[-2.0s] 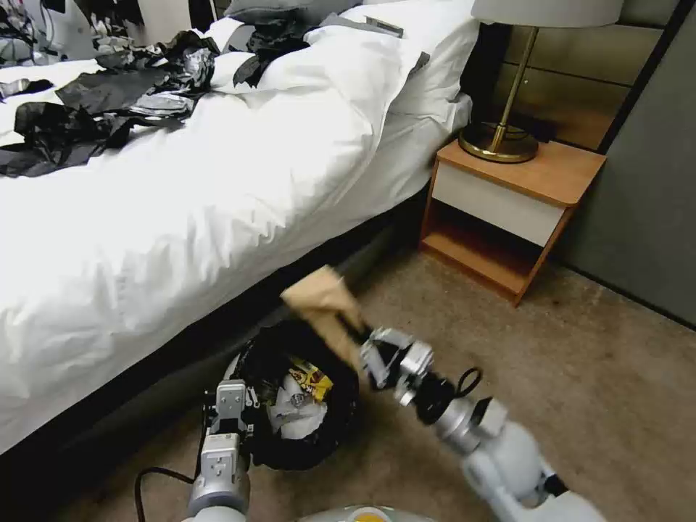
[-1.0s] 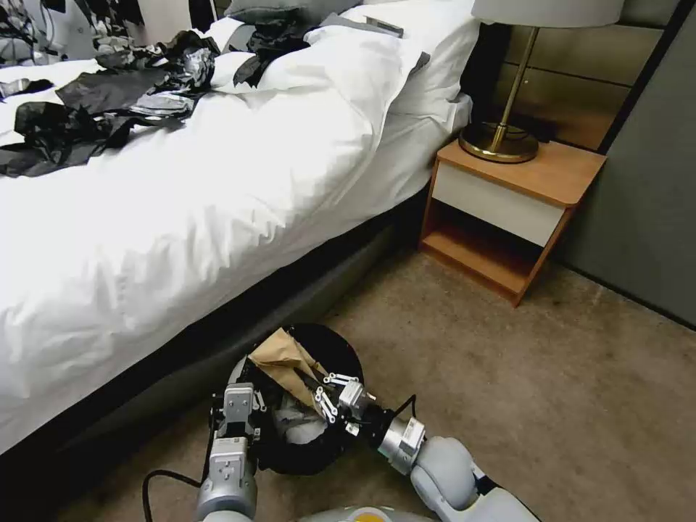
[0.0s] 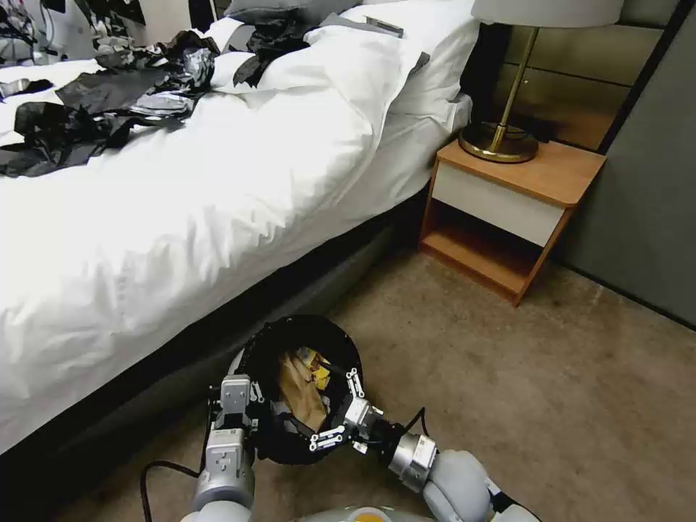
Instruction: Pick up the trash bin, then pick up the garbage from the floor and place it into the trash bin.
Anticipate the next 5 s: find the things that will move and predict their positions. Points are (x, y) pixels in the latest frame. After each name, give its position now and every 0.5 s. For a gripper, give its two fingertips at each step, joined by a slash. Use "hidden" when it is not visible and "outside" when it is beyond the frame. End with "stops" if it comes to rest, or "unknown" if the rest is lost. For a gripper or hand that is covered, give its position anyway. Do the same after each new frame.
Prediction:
robot's right gripper: (320, 364)/(288, 416) (352, 298)/(307, 345) (438, 273)/(380, 300) (456, 293)/(402, 312) (466, 291)/(411, 307) (465, 287)/(410, 303) (456, 288)/(403, 305) (449, 290)/(396, 309) (445, 286)/(393, 306) (447, 286)/(394, 307) (446, 291)/(393, 313)

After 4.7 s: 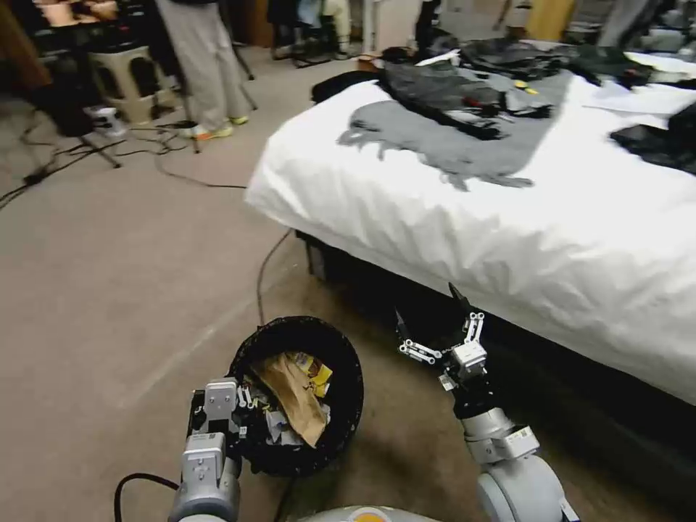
trash bin with black liner: (296, 397) (293, 393) (292, 391) (294, 393) (299, 406) (304, 419) (305, 421) (305, 415) stops
brown paper bag: (291, 397) (289, 393) (289, 391) (290, 393) (297, 407) (304, 422) (308, 423) (310, 417) (312, 410) stops
robot's left gripper: (235, 367)/(236, 367) (230, 363)/(231, 362) (230, 362)/(231, 362) (232, 365)/(233, 365) (233, 363)/(234, 363) (240, 395)/(241, 395) (248, 399)/(249, 399) (252, 397)/(258, 395) (242, 397)/(270, 387) (229, 400)/(274, 382) (206, 391)/(258, 373)
robot's right gripper: (449, 286)/(396, 307) (444, 291)/(392, 313) (441, 293)/(390, 317) (442, 296)/(390, 319) (442, 297)/(390, 321) (442, 302)/(390, 326) (445, 306)/(393, 331) (442, 312)/(390, 338) stops

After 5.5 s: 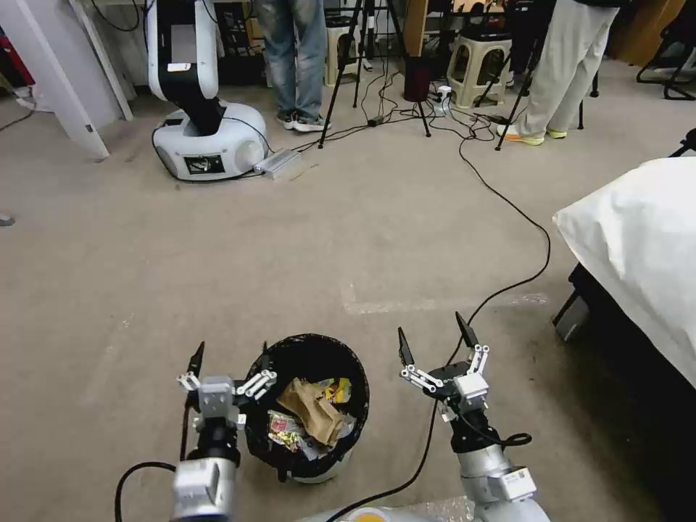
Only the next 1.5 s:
robot's left gripper: (210, 346)/(271, 346) (227, 360)/(286, 364) stops

